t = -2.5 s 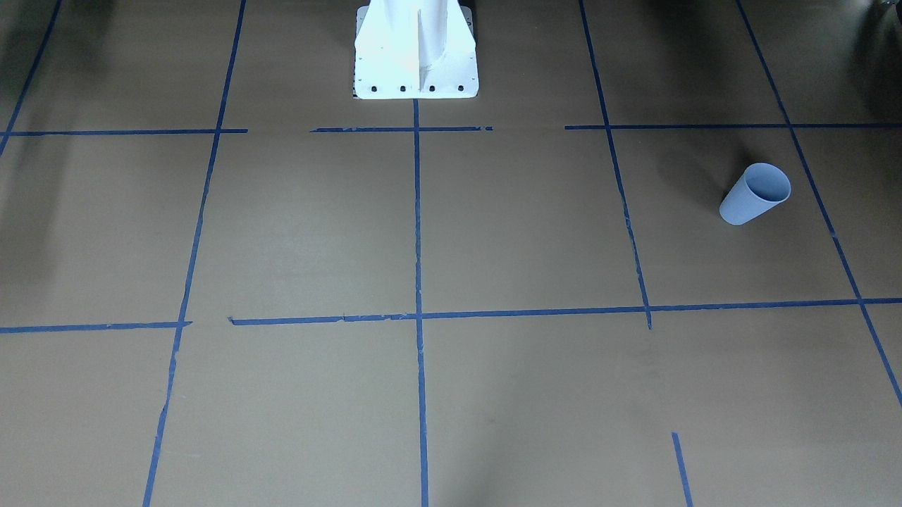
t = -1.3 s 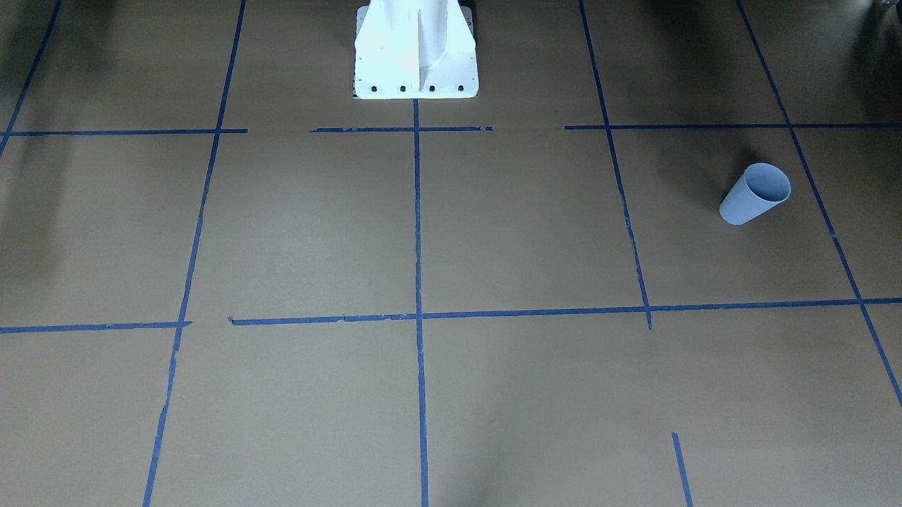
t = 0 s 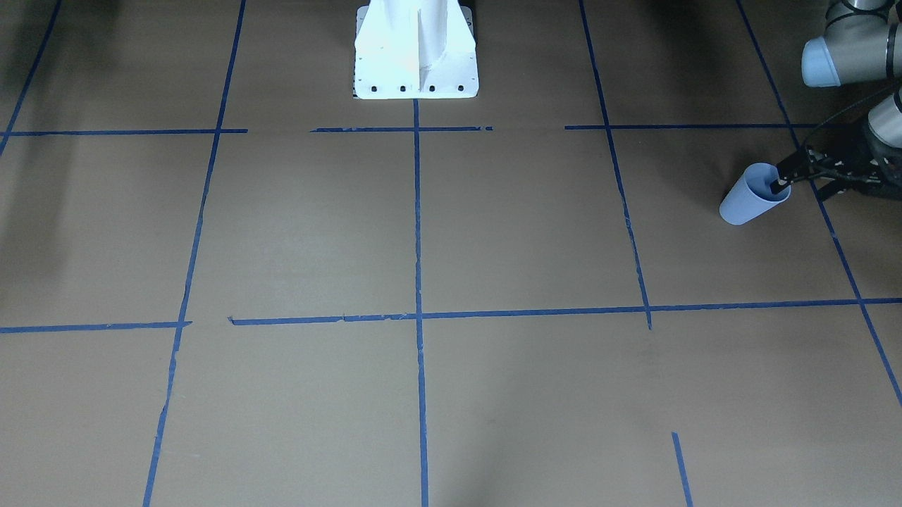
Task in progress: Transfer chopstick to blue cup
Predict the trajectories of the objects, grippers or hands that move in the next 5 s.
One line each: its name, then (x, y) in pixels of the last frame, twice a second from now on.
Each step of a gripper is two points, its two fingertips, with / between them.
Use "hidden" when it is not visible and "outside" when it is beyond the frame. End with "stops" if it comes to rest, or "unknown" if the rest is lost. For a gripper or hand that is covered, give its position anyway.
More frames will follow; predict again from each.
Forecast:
blue cup: (754, 194) (754, 194) (716, 197) (652, 201) (551, 200) (430, 196) (424, 196) stops
robot's left gripper: (816, 197)/(773, 191) (809, 186)/(767, 180) (783, 188)/(767, 185) (716, 199)/(714, 199) (519, 192)/(517, 192) (449, 186)/(446, 186) (441, 185)/(439, 185) (451, 177)/(421, 178) (474, 173)/(426, 173) stops

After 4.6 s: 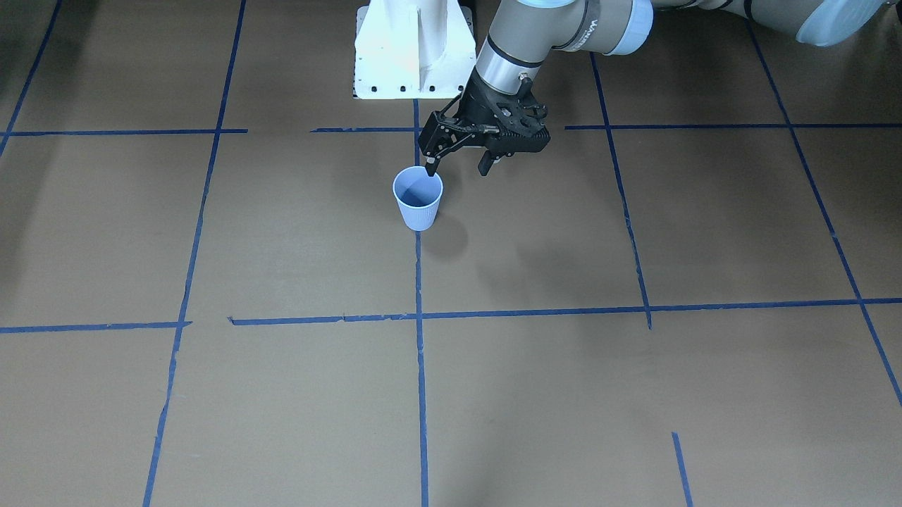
pink chopstick: hidden hidden hidden hidden hidden hidden (49, 162) (180, 153) (366, 141) (385, 148) (405, 155)
robot's left gripper: (478, 173)/(430, 173) (478, 173)/(430, 173) (478, 172)/(430, 173) (478, 172)/(430, 172) (478, 172)/(430, 172) (504, 172)/(455, 170) (570, 186)/(521, 184) (595, 189)/(545, 187) stops
robot's right gripper: outside outside outside outside outside outside outside (228, 81)/(223, 81) (361, 96)/(356, 95) (389, 90)/(385, 90) (402, 120)/(398, 119)

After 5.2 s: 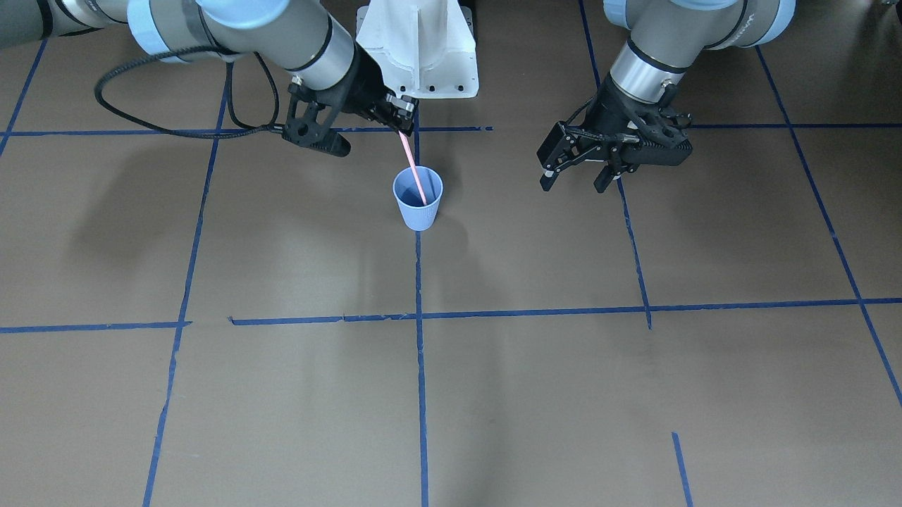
robot's left gripper: (594, 190)/(544, 188) (595, 190)/(545, 188) (638, 195)/(588, 192) (748, 200)/(694, 190) outside/(849, 199) outside outside outside outside outside outside
robot's right gripper: (407, 132)/(401, 131) (419, 143)/(393, 136) (311, 160)/(269, 145) (104, 192)/(62, 187) outside outside outside outside outside outside outside

